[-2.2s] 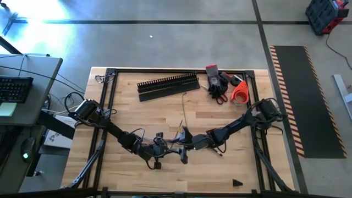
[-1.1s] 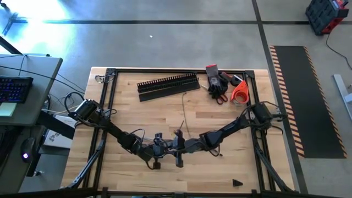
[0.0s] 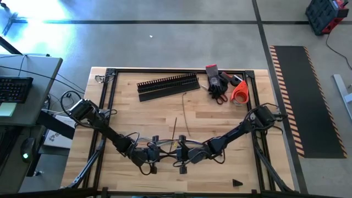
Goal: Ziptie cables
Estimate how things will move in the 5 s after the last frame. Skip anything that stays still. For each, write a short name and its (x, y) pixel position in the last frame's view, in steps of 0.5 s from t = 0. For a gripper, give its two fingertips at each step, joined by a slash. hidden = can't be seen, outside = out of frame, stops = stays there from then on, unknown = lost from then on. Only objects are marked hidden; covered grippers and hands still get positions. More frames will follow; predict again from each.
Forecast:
black zip tie: (173, 136) (173, 136) (173, 135) (174, 134) (174, 133) (174, 133) (174, 133) (174, 134) (176, 138) (179, 143) (179, 143)
robot's right gripper: (167, 154)/(167, 154) (169, 157)/(169, 151) (166, 148)/(166, 148) (168, 154)/(168, 154) (173, 139)/(173, 139) (176, 119)/(180, 114) (174, 119)/(177, 115) (175, 120)/(176, 118) (174, 123)/(174, 123) (174, 129)/(174, 129) (178, 137)/(178, 137)

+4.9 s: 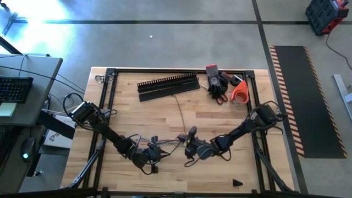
black zip tie: (179, 143) (178, 143) (177, 144) (177, 144) (176, 145) (176, 146) (176, 148) (174, 150) stops
robot's right gripper: (178, 136)/(178, 136) (175, 142)/(175, 142) (175, 146)/(175, 146) (174, 148)/(174, 148) (174, 147)/(174, 147) (173, 150)/(173, 150) (171, 154)/(171, 154) (171, 159)/(171, 159) (173, 154)/(172, 150) (174, 146)/(174, 146) (173, 146)/(173, 146)

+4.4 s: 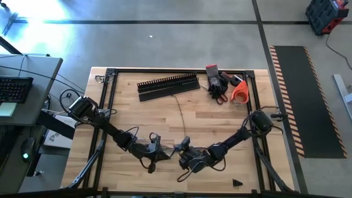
robot's left gripper: (170, 158)/(170, 158) (171, 156)/(171, 156) (169, 156)/(168, 161) (171, 152)/(171, 159) (174, 155)/(173, 160) (174, 155)/(174, 155) (176, 155)/(176, 155) (175, 155)/(175, 155) (175, 156)/(175, 156) (176, 153)/(176, 153) (175, 152)/(175, 152)

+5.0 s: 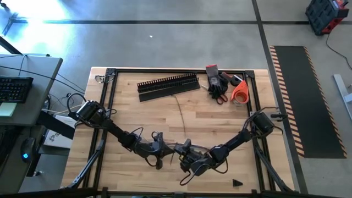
black zip tie: (174, 151) (176, 149) (178, 147) (179, 146) (180, 146) (180, 148) stops
robot's left gripper: (175, 152)/(175, 152) (175, 153)/(175, 153) (179, 152)/(179, 152) (181, 149)/(181, 149) (180, 151)/(180, 151) (184, 158)/(183, 160) (185, 152)/(183, 157) (185, 153)/(184, 155) stops
robot's right gripper: (174, 149)/(174, 149) (182, 155)/(183, 147) (181, 162)/(184, 152) (182, 154)/(186, 145) (184, 155)/(186, 149) (184, 154)/(184, 154) (184, 156)/(184, 156) (184, 157)/(184, 157) (184, 157)/(184, 157) (185, 158)/(185, 156) (188, 155)/(188, 150)

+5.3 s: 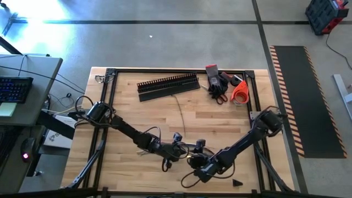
multicolored cable bundle: (178, 145) (178, 145) (176, 144) (169, 140) stops
robot's left gripper: (186, 152)/(186, 152) (186, 152)/(186, 152) (180, 146)/(180, 146) (165, 138)/(165, 138) (165, 140)/(165, 140) (166, 142)/(166, 142) (167, 142)/(167, 142) (161, 139)/(161, 139) (159, 134)/(159, 137) (164, 138)/(161, 143) (163, 140)/(161, 143)
robot's right gripper: (187, 155)/(187, 151) (187, 153)/(187, 151) (190, 157)/(190, 157) (211, 167)/(211, 167) (196, 168)/(197, 165) (172, 149)/(173, 143) (168, 144)/(169, 143) (178, 151)/(178, 151) (182, 156)/(182, 156) (181, 157)/(181, 157) (185, 163)/(185, 160)

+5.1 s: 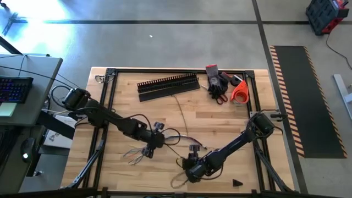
black zip tie: (179, 156) (183, 156) (183, 154) (166, 167) (172, 164) (175, 164) stops
thin gray-brown zip tie: (183, 114) (183, 114) (183, 114) (183, 114) (184, 114) (184, 114) (184, 113) (186, 125) (188, 137) (188, 146) (185, 148)
robot's left gripper: (163, 141)/(162, 144) (174, 147)/(172, 151) (167, 153)/(165, 156) (158, 141)/(157, 144) (154, 140)/(154, 143) (152, 146)/(153, 149) (153, 144)/(153, 146) (158, 141)/(159, 143) (161, 133)/(161, 137) (167, 145)/(167, 148) (175, 148)/(175, 152)
robot's right gripper: (187, 165)/(187, 160) (197, 165)/(197, 158) (198, 154)/(199, 149) (221, 134)/(223, 130) (199, 155)/(199, 150) (210, 130)/(212, 126) (187, 123)/(189, 119) (188, 123)/(188, 122) (191, 126)/(191, 126) (190, 147)/(190, 147) (190, 149)/(190, 149)

